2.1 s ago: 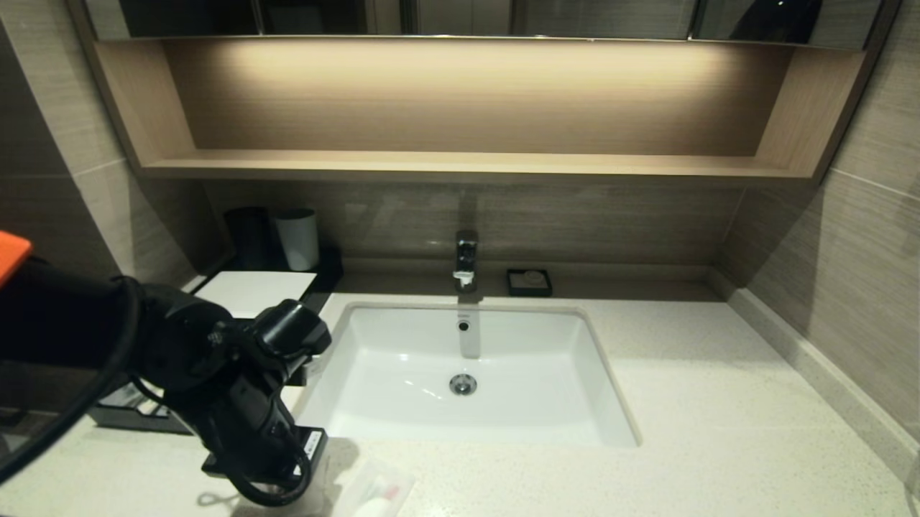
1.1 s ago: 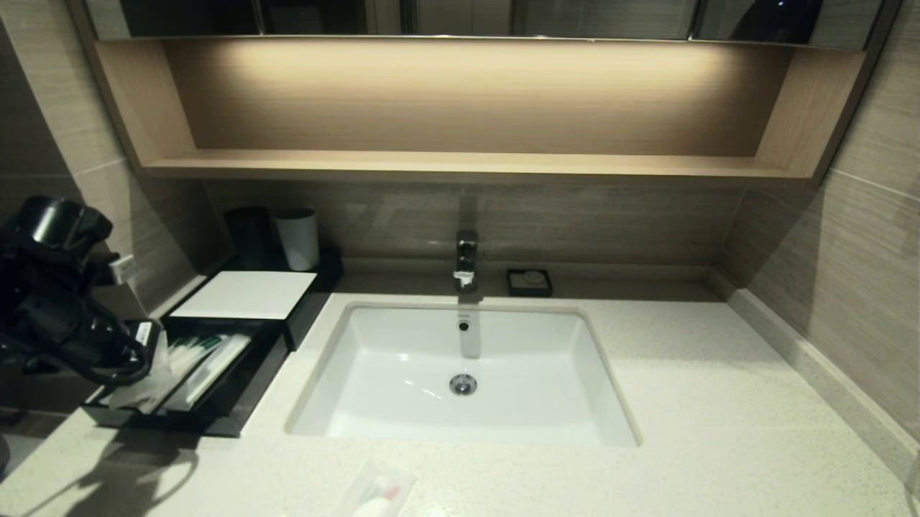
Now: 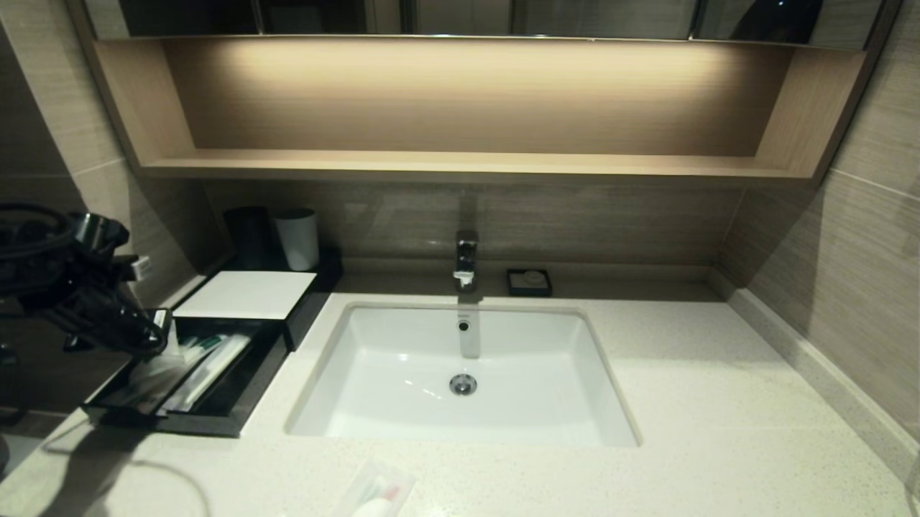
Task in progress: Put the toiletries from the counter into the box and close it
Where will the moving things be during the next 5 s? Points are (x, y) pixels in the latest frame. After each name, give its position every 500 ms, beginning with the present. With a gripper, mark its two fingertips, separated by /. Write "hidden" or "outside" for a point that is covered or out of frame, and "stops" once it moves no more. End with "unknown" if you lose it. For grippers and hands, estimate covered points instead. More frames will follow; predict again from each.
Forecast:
robot's left gripper: (151, 354)/(153, 354) (163, 357)/(165, 357) (169, 363)/(170, 363) (153, 367)/(188, 365) (117, 337)/(179, 337) (180, 387)/(182, 388) (240, 431)/(241, 432) (328, 449)/(330, 449) (358, 496)/(360, 497) (366, 500)/(376, 505) (341, 490)/(391, 516)

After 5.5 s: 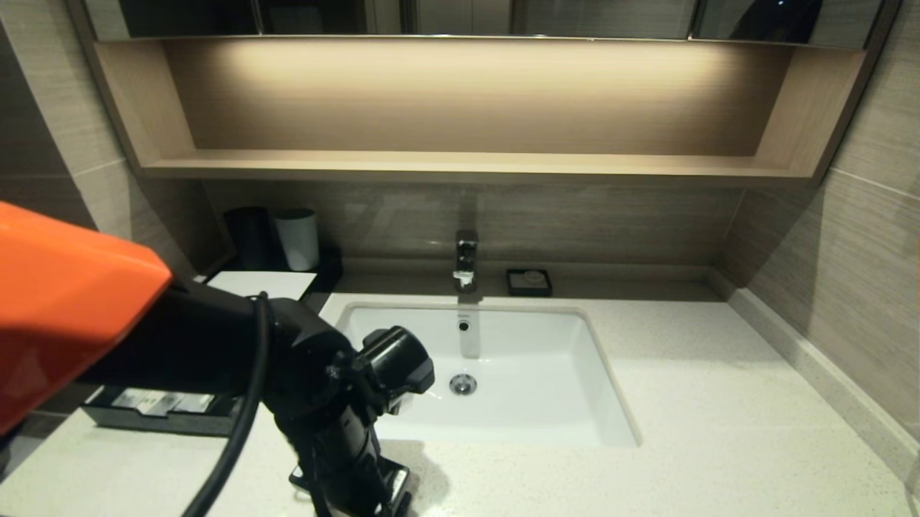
clear toiletry packet with pink label: hidden hidden (382, 488) (313, 400) (206, 359) (183, 362) (192, 375) (199, 386) (203, 391) stops
robot's left gripper: (334, 492)/outside (343, 499)/outside (368, 504)/(370, 505) (336, 391)/(338, 392) (195, 341)/(197, 341) (183, 351)/(185, 351) (197, 367)/(199, 367) (202, 386)/(205, 385) (212, 391)/(214, 391) (215, 394)/(217, 394) (213, 399)/(215, 399)

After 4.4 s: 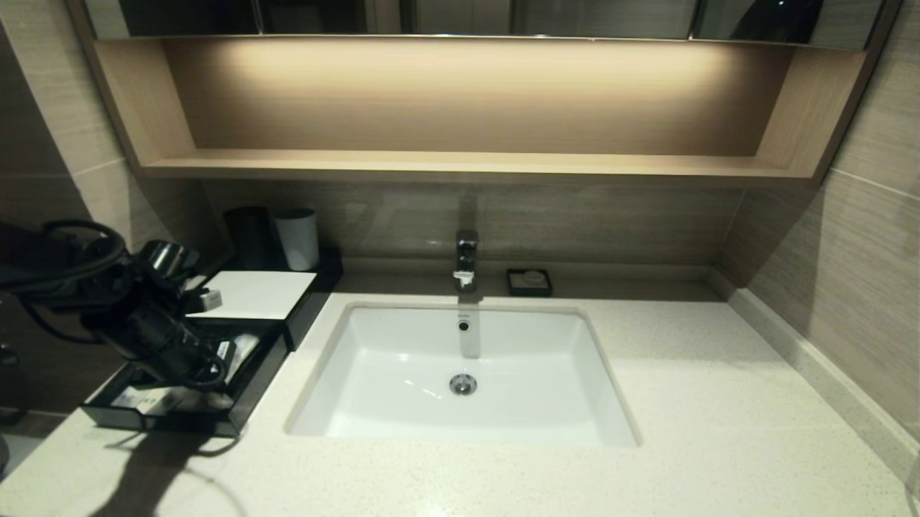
clear toiletry packet with green label: (168, 372) (168, 372) (168, 372) (168, 372) (168, 372) (168, 372) (168, 372) (168, 372) (170, 370) (182, 355) (188, 347)
clear toiletry packet with pink label: (206, 392) (207, 392) (210, 391) (213, 389) (214, 389) (214, 389) (214, 389) (215, 389) (219, 385) (231, 364) (238, 353)
black box drawer: (190, 378) (190, 378) (190, 378) (190, 378) (190, 378) (190, 378) (190, 378) (190, 377) (193, 374) (207, 359) (214, 350)
robot's left gripper: (216, 393)/(217, 392) (214, 399)/(215, 399) (200, 396)/(226, 395) (180, 384)/(236, 382) (109, 370)/(159, 367) (56, 457)/(59, 457) (70, 464)/(73, 464) (111, 447)/(113, 447) (127, 424)/(129, 424) (137, 401)/(139, 401) (148, 381)/(150, 381)

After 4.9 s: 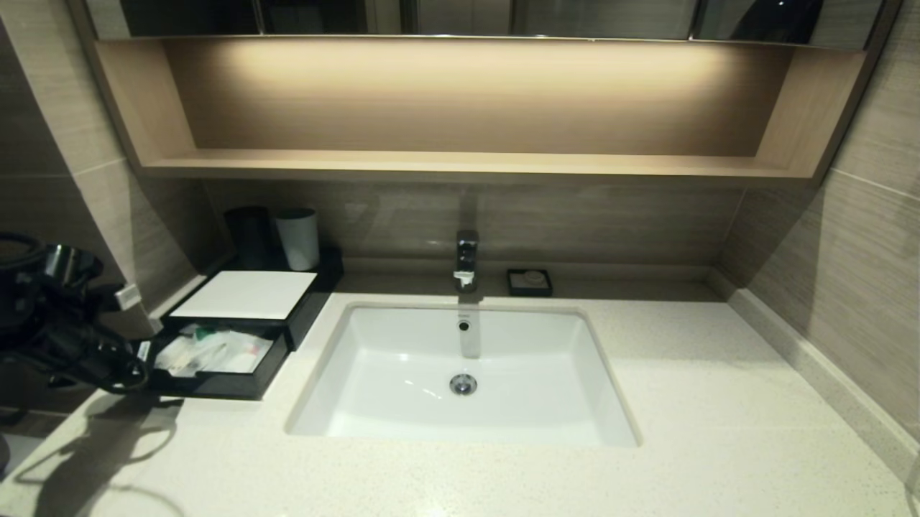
clear toiletry packet with green label: (187, 349) (195, 337) (203, 327) hidden hidden hidden hidden hidden hidden hidden hidden
clear toiletry packet with pink label: (237, 355) (244, 342) (251, 330) hidden hidden hidden hidden hidden hidden hidden hidden
black box drawer: (213, 352) (222, 340) (230, 329) (240, 317) stops
robot's left gripper: (146, 383)/(148, 383) (160, 369)/(161, 369) (171, 356)/(173, 356) (186, 336)/(187, 336) (190, 335)/(191, 335) (168, 337)/(170, 337) (141, 363)/(143, 362) (104, 391)/(107, 391) (82, 433)/(85, 433) (51, 459)/(54, 459) outside

